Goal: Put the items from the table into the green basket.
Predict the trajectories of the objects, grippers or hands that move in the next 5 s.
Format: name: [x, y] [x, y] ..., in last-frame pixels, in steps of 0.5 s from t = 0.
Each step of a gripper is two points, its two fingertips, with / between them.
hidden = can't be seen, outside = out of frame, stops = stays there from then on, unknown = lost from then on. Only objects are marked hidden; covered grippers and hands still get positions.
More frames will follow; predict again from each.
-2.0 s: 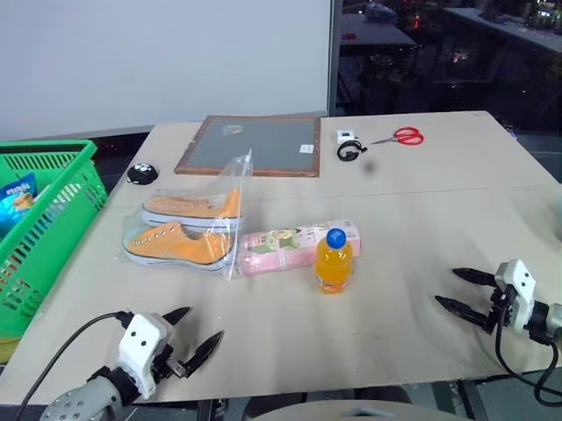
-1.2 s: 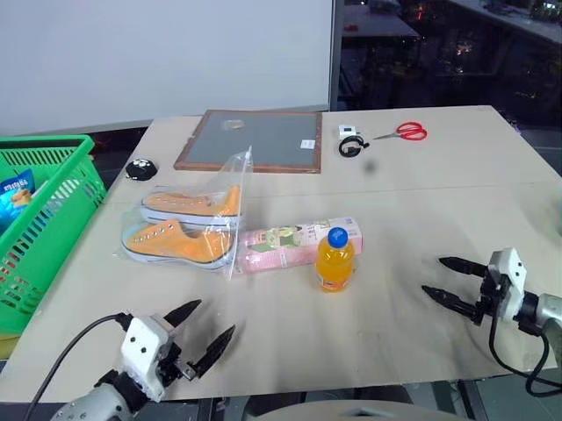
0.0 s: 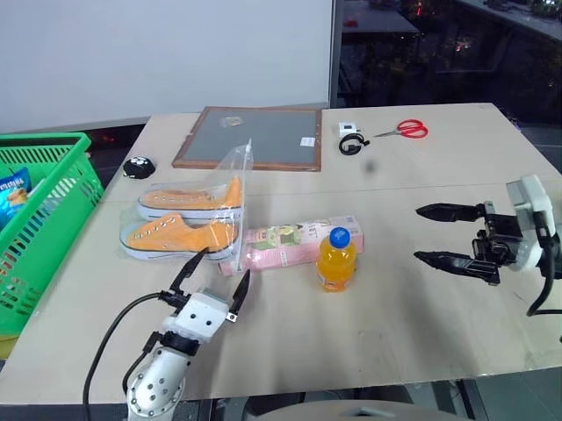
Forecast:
orange shoes in plastic bag: [186, 217] [183, 218] [189, 210] [195, 201] [200, 192] [198, 195] [200, 194] [205, 193] [207, 195] [206, 197] [181, 210]
orange soda bottle: [336, 262] [335, 263] [331, 263] [327, 264] [322, 264] [320, 264] [320, 263] [322, 262] [323, 262] [321, 262] [305, 262]
long pink box: [292, 245] [289, 246] [284, 247] [278, 250] [272, 252] [270, 253] [272, 252] [275, 251] [275, 252] [273, 252] [257, 257]
left gripper: [208, 247]/[249, 269] [218, 238]/[238, 245] [202, 185]/[216, 208] [176, 119]/[197, 166] [151, 53]/[177, 124] [164, 123]/[192, 174] [185, 211]/[220, 239] [184, 244]/[216, 266] [169, 253]/[206, 267] [253, 258]/[278, 290] [299, 248]/[322, 282]
right gripper: [415, 210]/[413, 253] [417, 215]/[413, 257] [414, 211]/[408, 252] [411, 206]/[403, 247] [407, 202]/[398, 241] [408, 202]/[397, 240] [406, 205]/[396, 244] [404, 209]/[395, 248] [405, 214]/[396, 252] [408, 224]/[399, 265] [421, 244]/[407, 285]

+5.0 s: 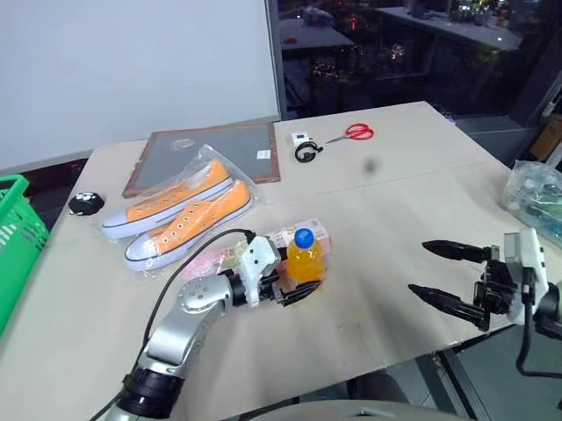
orange shoes in plastic bag: [181, 210] [169, 218] [177, 209] [195, 202] [195, 202] [196, 201] [197, 199] [201, 194] [197, 193] stops
orange soda bottle: [305, 262] [302, 261] [243, 251] [211, 330] [198, 381] [219, 329] [224, 294] [227, 287] [226, 288] [224, 289] [215, 256]
long pink box: [257, 257] [248, 261] [249, 241] [257, 236] [257, 236] [259, 236] [260, 233] [262, 230] stops
left gripper: [299, 248]/[322, 282] [304, 247]/[330, 275] [211, 175]/[246, 188] [234, 216]/[266, 228] [231, 217]/[265, 227] [219, 158]/[261, 170] [209, 212]/[246, 224] [215, 249]/[243, 270] [214, 266]/[233, 298] [213, 282]/[223, 325] [204, 256]/[222, 283]
right gripper: [421, 244]/[407, 285] [425, 240]/[409, 283] [404, 224]/[393, 268] [395, 223]/[385, 265] [398, 229]/[388, 270] [397, 225]/[387, 266] [396, 224]/[388, 265] [393, 226]/[386, 268] [391, 230]/[386, 274] stops

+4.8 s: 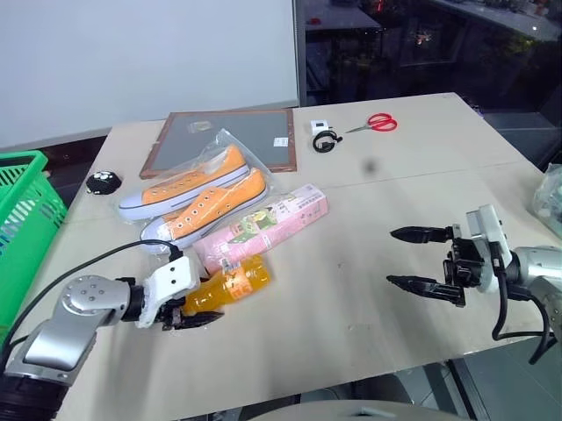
orange shoes in plastic bag: [196, 192] [193, 191] [195, 191] [200, 190] [205, 188] [202, 190] [189, 196] [186, 199] [184, 201] [193, 196] [215, 186]
orange soda bottle: [225, 288] [201, 209] hidden hidden hidden hidden hidden hidden hidden hidden hidden
long pink box: [260, 230] [257, 227] [260, 228] [264, 227] [267, 227] [262, 228] [253, 231] [251, 229] [221, 170] hidden hidden
left gripper: [216, 281]/[225, 313] [187, 219]/[219, 238] outside outside outside [212, 218]/[236, 245] [230, 216]/[246, 250] [224, 221]/[236, 248] [197, 187]/[214, 202] outside outside
right gripper: [390, 232]/[385, 277] [388, 228]/[384, 274] [348, 182]/[348, 234] [346, 184]/[346, 236] [345, 187]/[344, 237] [347, 189]/[344, 237] [356, 191]/[350, 239] [364, 199]/[356, 244] [367, 199]/[359, 243] [353, 188]/[349, 233] [335, 175]/[335, 222]

